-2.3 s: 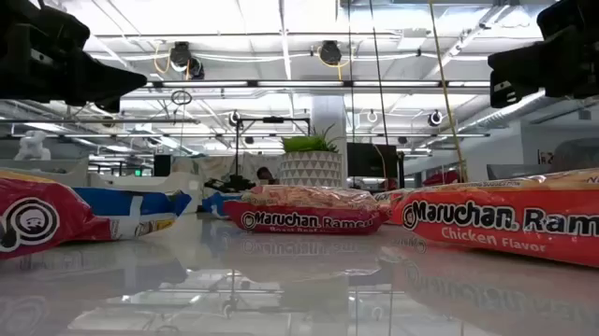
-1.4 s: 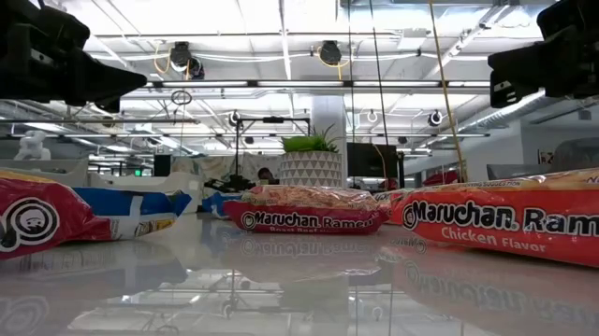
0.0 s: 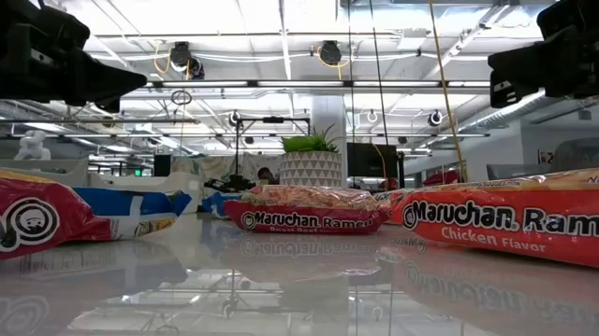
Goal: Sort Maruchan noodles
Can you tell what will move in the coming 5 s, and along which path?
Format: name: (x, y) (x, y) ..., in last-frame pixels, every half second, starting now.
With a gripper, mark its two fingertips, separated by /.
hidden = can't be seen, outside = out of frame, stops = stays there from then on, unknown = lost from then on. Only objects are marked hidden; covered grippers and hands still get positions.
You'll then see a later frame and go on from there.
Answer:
robot's left gripper: (145, 82)/(145, 82) (145, 82)/(145, 82) (145, 82)/(145, 82) (145, 82)/(145, 82) (145, 82)/(145, 82) (145, 82)/(145, 82) (145, 82)/(145, 82) (147, 73)/(147, 72) (149, 27)/(149, 27) (191, 54)/(191, 54) (222, 62)/(222, 62)
robot's right gripper: (496, 61)/(496, 61) (496, 61)/(496, 61) (496, 61)/(496, 61) (496, 61)/(496, 61) (496, 61)/(496, 61) (496, 61)/(496, 61) (496, 61)/(496, 61) (495, 48)/(495, 48) (478, 70)/(478, 70) (464, 78)/(464, 78) (462, 50)/(462, 50)

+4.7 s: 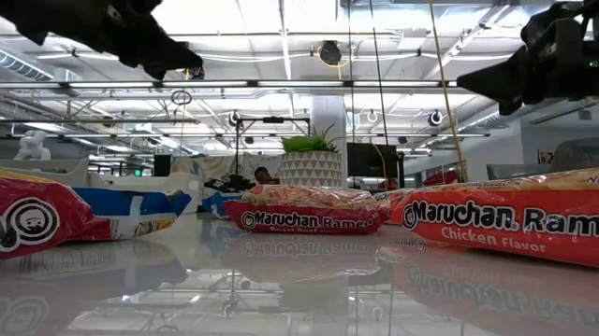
robot's left gripper: (204, 64)/(204, 64) (228, 58)/(228, 58) (212, 59)/(212, 58) (189, 35)/(189, 34) (243, 48)/(236, 38) (260, 101)/(255, 91) (242, 165)/(238, 163) (225, 210)/(223, 214) (239, 205)/(238, 206) (228, 222)/(232, 225) (241, 228)/(242, 231)
robot's right gripper: (462, 79)/(462, 79) (461, 28)/(461, 28) (405, 19)/(405, 19) outside outside (393, 18)/(393, 18) (394, 19)/(394, 19) (394, 20)/(394, 20) (393, 17)/(393, 17) outside outside

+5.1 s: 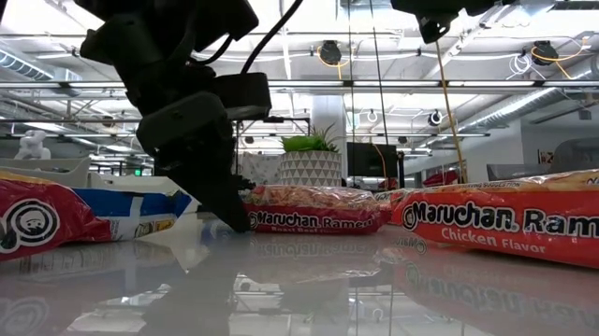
dark red roast beef ramen packet: (311, 209) (312, 203) (285, 173) (254, 123) (263, 75) (275, 44) (274, 39) (274, 39) (274, 40) (273, 41) (282, 49)
robot's left gripper: (246, 226)/(246, 229) (247, 223)/(247, 223) (248, 137)/(248, 138) (241, 71)/(241, 71) (246, 29)/(246, 29) outside outside outside outside outside outside
robot's right gripper: outside outside (383, 4)/(383, 4) (376, 16)/(376, 16) (340, 63)/(342, 75) (313, 74)/(317, 88) (302, 54)/(306, 72) (299, 42)/(303, 64) (279, 29)/(282, 55) (277, 50)/(279, 62) (282, 51)/(283, 61)

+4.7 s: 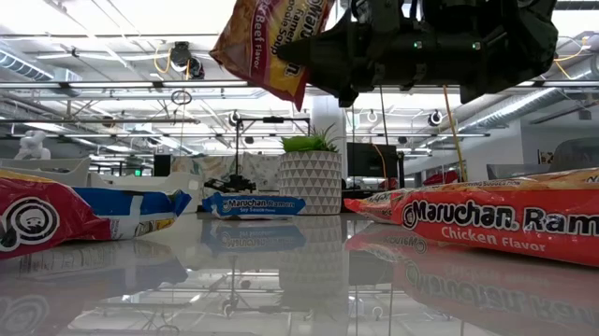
dark red roast beef ramen packet: (273, 41) (288, 55) (303, 68) (311, 70) (316, 72) (318, 76) (317, 86) (312, 94) (310, 92) (306, 87) (292, 84)
robot's left gripper: outside outside outside outside (263, 21)/outside (300, 46)/(302, 22) (307, 66)/(310, 43) (306, 87)/(307, 63) (307, 76)/(305, 59) (308, 73)/(306, 61) (294, 61)/(292, 50)
robot's right gripper: (277, 51)/(278, 61) (294, 59)/(296, 67) (313, 73)/(316, 82) (327, 67)/(330, 78) (335, 75)/(337, 86) (334, 74)/(336, 85) (332, 89)/(334, 98) (329, 89)/(331, 98) (326, 87)/(328, 96) (324, 86)/(326, 95) (322, 70)/(328, 86)

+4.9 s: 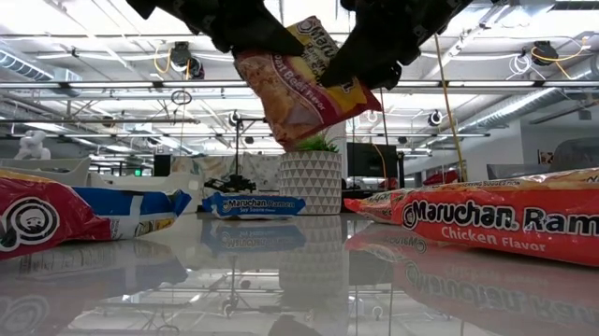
dark red roast beef ramen packet: (303, 84) (249, 86) (196, 87) (152, 111) (122, 142) (121, 148) (120, 154) (124, 159) (127, 165) (130, 169) (130, 171)
robot's left gripper: (298, 62)/(295, 50) (256, 77)/(258, 71) (198, 71)/(207, 69) (140, 97)/(152, 98) (115, 127)/(128, 127) (114, 132)/(127, 129) (116, 137)/(128, 134) (118, 145)/(130, 142) (126, 153)/(138, 150) (132, 154)/(156, 147) (118, 144)/(142, 141)
robot's right gripper: (320, 76)/(325, 90) (362, 49)/(370, 64) (389, 26)/(394, 48) (380, 13)/(385, 35) outside/(375, 20) outside/(370, 16) outside/(363, 7) outside outside outside outside/(358, 16)

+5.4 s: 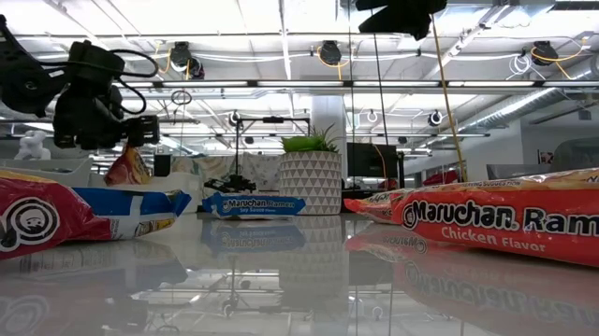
robot's left gripper: (116, 143)/(138, 142) (131, 136)/(137, 137) (130, 145)/(135, 145) (141, 126)/(141, 126) (139, 133)/(152, 130) (121, 142)/(145, 146) (118, 145)/(142, 151) (116, 145)/(140, 152) (112, 146)/(139, 155) stops

